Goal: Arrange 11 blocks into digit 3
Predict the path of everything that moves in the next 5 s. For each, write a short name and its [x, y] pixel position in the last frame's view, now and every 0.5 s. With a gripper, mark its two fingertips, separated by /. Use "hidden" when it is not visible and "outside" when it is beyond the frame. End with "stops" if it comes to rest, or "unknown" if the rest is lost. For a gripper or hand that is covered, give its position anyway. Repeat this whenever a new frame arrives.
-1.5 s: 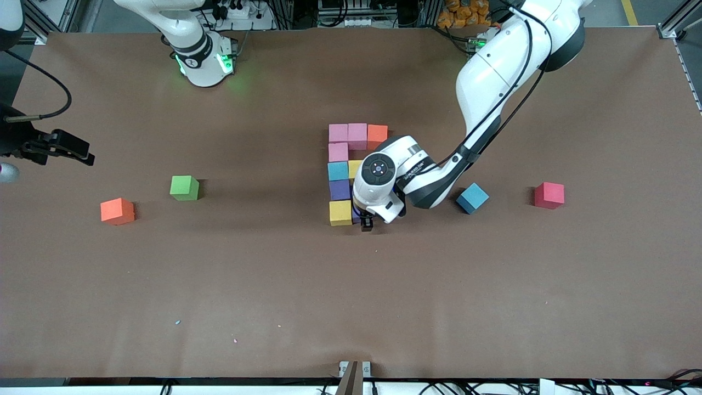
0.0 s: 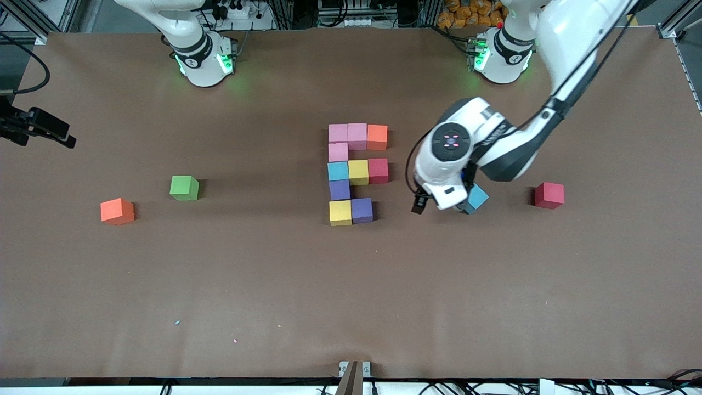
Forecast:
light blue block: [473, 199] [473, 199] [473, 199] [472, 199] [469, 200] [456, 208] [427, 222] [403, 219] [391, 215] [387, 212] [384, 210]
robot's left gripper: [416, 206]/[425, 176] [457, 203]/[473, 178] [466, 207]/[484, 186] [465, 207]/[483, 187] [465, 208]/[482, 190] [454, 216]/[462, 202] [428, 232]/[432, 216] [403, 228]/[402, 212] [393, 222]/[390, 206] [387, 219]/[385, 204] [385, 217]/[383, 202]

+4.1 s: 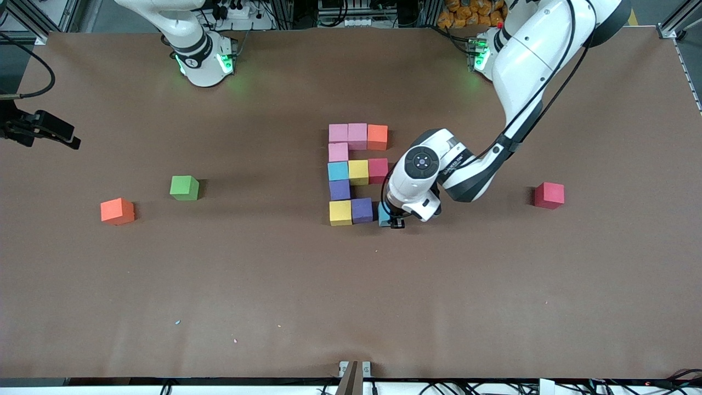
robot's left gripper: [391, 222]/[389, 206] [386, 218]/[384, 203] [385, 217]/[383, 202] [385, 219]/[383, 202] [386, 224]/[383, 197] [386, 217]/[384, 188] [426, 223]/[430, 191] [476, 228]/[490, 196] [525, 225]/[551, 199] [607, 180]/[648, 167] [612, 158]/[657, 148]

